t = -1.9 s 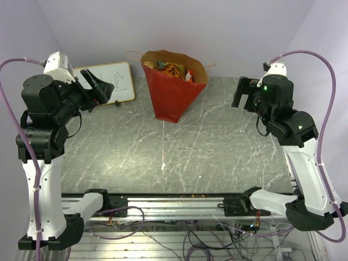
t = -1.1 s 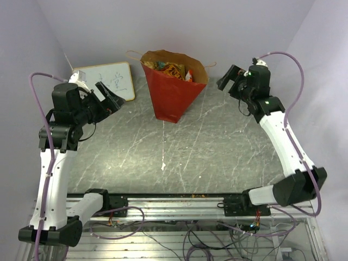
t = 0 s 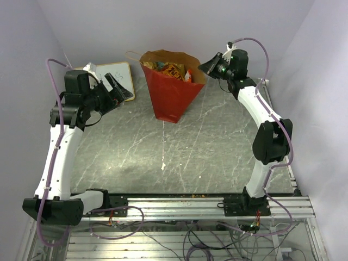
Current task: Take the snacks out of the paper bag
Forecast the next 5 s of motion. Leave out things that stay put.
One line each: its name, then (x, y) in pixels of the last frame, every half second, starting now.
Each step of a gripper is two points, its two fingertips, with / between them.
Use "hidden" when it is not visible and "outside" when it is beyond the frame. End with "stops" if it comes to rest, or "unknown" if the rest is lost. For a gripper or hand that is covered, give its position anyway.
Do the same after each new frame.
red paper bag: (172, 85) (177, 90) (186, 99) (197, 111) (197, 111) (197, 111) (194, 112) (180, 115) (167, 120) (166, 122) (167, 124)
orange Honey Dijon chip bag: (171, 73) (179, 80) (193, 91) (204, 103) (204, 103) (204, 103) (199, 104) (181, 107) (170, 112) (172, 115) (173, 117)
gold and teal chip bag: (161, 70) (169, 73) (182, 80) (195, 90) (196, 90) (196, 90) (193, 91) (179, 93) (170, 97) (170, 98) (171, 100)
small red snack packet: hidden hidden (195, 103) (201, 113) (202, 114) (202, 115) (198, 117) (177, 126) (163, 134) (164, 136) (165, 137)
orange and white snack packet: (188, 77) (195, 86) (205, 100) (217, 117) (218, 119) (219, 120) hidden hidden (177, 142) (179, 143) (180, 145)
teal snack packet: hidden hidden hidden hidden hidden hidden hidden (174, 119) (160, 123) stops
robot's left gripper: (119, 104)/(132, 94) (120, 109)/(133, 100) (122, 116)/(134, 106) (134, 115)/(142, 103) (162, 86)/(172, 75) (177, 80)/(181, 74) (181, 63)/(181, 63) (169, 67)/(169, 67) (157, 74)/(157, 74) (159, 75)/(159, 75) (161, 73)/(161, 73)
robot's right gripper: (199, 67)/(199, 68) (203, 81)/(203, 82) (213, 101)/(213, 101) (224, 120)/(224, 120) (223, 123)/(223, 123) (223, 121)/(224, 121) (212, 123)/(213, 123) (170, 135)/(171, 135) (158, 142)/(163, 141) (194, 139)/(211, 134) (167, 119)/(177, 103)

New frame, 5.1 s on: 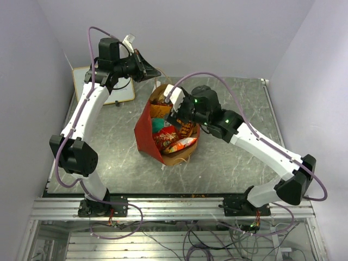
red paper bag: (167, 125) (167, 125) (167, 125) (167, 127) (167, 127) (165, 123) (164, 122) (163, 122) (160, 120) stops
orange Honey Dijon chip bag: (173, 117) (173, 118) (173, 118) (173, 119) (173, 117) (167, 105) (185, 86) (216, 87) (233, 118) (217, 119) (226, 115)
gold and teal chip bag: (171, 100) (171, 100) (171, 100) (171, 101) (170, 103) (169, 107) (167, 105) (163, 103) (157, 101) stops
red Doritos bag: hidden hidden hidden hidden hidden (164, 120) (165, 117) (163, 113) (157, 110) (155, 108) (154, 108)
small red snack packet: (165, 138) (165, 138) (166, 138) (166, 139) (167, 139) (168, 137) (168, 135) (167, 132) (165, 127) (164, 125) (163, 124)
orange and white snack packet: (180, 145) (180, 145) (180, 146) (180, 147) (181, 146) (181, 144) (181, 142) (180, 138) (177, 130) (176, 128) (176, 127)
teal snack packet: (162, 126) (162, 126) (162, 126) (162, 127) (161, 127) (158, 128) (156, 127) (153, 124) (151, 120) stops
robot's left gripper: (161, 73)/(161, 73) (161, 74)/(161, 74) (161, 74)/(161, 74) (160, 74)/(160, 74) (157, 74)/(157, 74) (151, 74)/(151, 74) (148, 75)/(148, 75) (142, 75)/(142, 75) (136, 75)/(136, 75) (136, 78)/(136, 78) (138, 77)/(138, 77)
robot's right gripper: (166, 117)/(174, 101) (162, 114)/(163, 99) (156, 115)/(155, 104) (152, 116)/(152, 111) (155, 107)/(155, 107) (161, 89)/(161, 88) (175, 69)/(175, 69) (238, 57)/(239, 57) (236, 103)/(237, 103) (216, 85)/(216, 86) (243, 98)/(243, 99)

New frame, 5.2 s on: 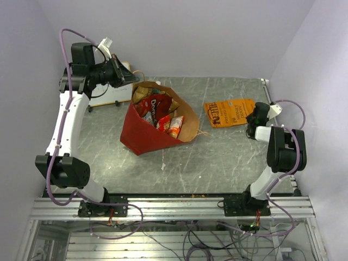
red Doritos bag: (154, 108) (155, 109) (155, 109) (155, 108) (155, 108) (157, 109) (158, 110) (159, 111) stops
teal snack packet: (148, 119) (149, 120) (149, 120) (148, 119) (148, 119) (151, 119) (152, 120) (153, 119) stops
robot's left gripper: (140, 79)/(140, 79) (141, 85)/(141, 85) (144, 80)/(144, 80) (146, 79)/(146, 79) (147, 83)/(147, 83) (146, 80)/(146, 80) (147, 78)/(147, 78) (148, 78)/(148, 78) (151, 78)/(151, 78) (149, 77)/(149, 77) (142, 79)/(142, 79)
robot's right gripper: (252, 115)/(255, 118) (247, 105)/(256, 113) (191, 109)/(199, 110) (180, 125)/(187, 126) (183, 130)/(192, 130) (187, 99)/(197, 86) (157, 113)/(157, 96) (150, 105)/(152, 89) (146, 103)/(148, 90) (148, 98)/(148, 97) (153, 90)/(153, 89)

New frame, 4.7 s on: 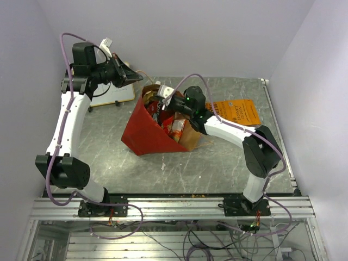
gold and teal chip bag: (160, 102) (158, 99) (159, 89) (183, 74) (221, 78) (236, 111) (236, 121) (235, 116) (232, 109) (232, 105) (232, 106)
robot's left gripper: (144, 78)/(144, 78) (141, 79)/(141, 79) (139, 83)/(139, 83) (137, 86)/(137, 86) (137, 88)/(137, 88) (136, 90)/(136, 90) (137, 91)/(137, 91) (138, 91)/(138, 91) (138, 92)/(138, 92) (137, 94)/(137, 94) (138, 88)/(138, 88)
robot's right gripper: (151, 96)/(152, 95) (154, 87)/(154, 86) (163, 70)/(163, 69) (189, 42)/(190, 41) (227, 55)/(228, 54) (239, 96)/(239, 95) (228, 106)/(228, 105) (219, 100)/(219, 99) (212, 99)/(212, 99) (210, 98)/(210, 97) (212, 92)/(217, 85)

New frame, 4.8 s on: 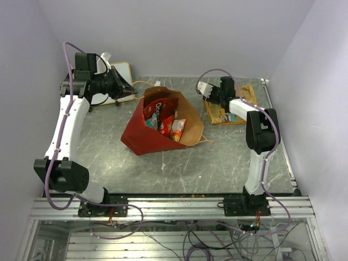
red paper bag: (162, 122) (162, 122) (163, 127) (161, 128) stops
red Doritos bag: (160, 112) (161, 112) (164, 114) (161, 115) (161, 116) (162, 116) (162, 116) (162, 116) (164, 116) (168, 114) (178, 110)
small red snack packet: (166, 126) (166, 126) (167, 129) (166, 132) (165, 134) stops
orange and white snack packet: (177, 130) (177, 130) (178, 133) (177, 137) (177, 139) stops
teal snack packet: (152, 122) (152, 123) (155, 126) (154, 128) (153, 128) (153, 129) (153, 129) stops
robot's left gripper: (137, 91)/(137, 91) (139, 85)/(139, 85) (148, 89)/(148, 89) (145, 91)/(145, 91) (144, 94)/(144, 94) (145, 93)/(145, 93) (148, 89)/(148, 89) (151, 89)/(151, 89) (149, 90)/(149, 90) stops
robot's right gripper: (211, 97)/(213, 92) (200, 81)/(208, 76) (178, 109)/(185, 108) (173, 126)/(180, 125) (186, 120)/(194, 110) (161, 128)/(161, 113) (153, 122)/(150, 107) (147, 124)/(144, 112) (151, 120)/(151, 119) (160, 112)/(160, 111) (175, 101)/(176, 100)

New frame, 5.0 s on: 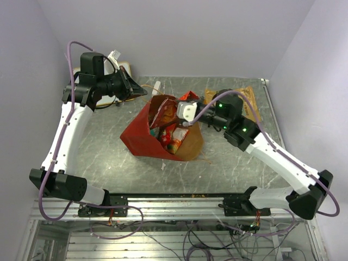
red Doritos bag: (176, 110) (214, 97) (227, 102) (232, 112) (234, 115) (234, 115) (232, 112) (230, 108) (230, 106) stops
robot's right gripper: (174, 101)/(174, 101) (210, 83)/(210, 82) (227, 83)/(227, 82) (233, 98)/(233, 97) (229, 103)/(229, 103) (227, 100)/(227, 100) (223, 97)/(223, 96) (218, 97)/(218, 97) (218, 97)/(222, 88) (212, 96)/(230, 88) (202, 130)/(214, 127)

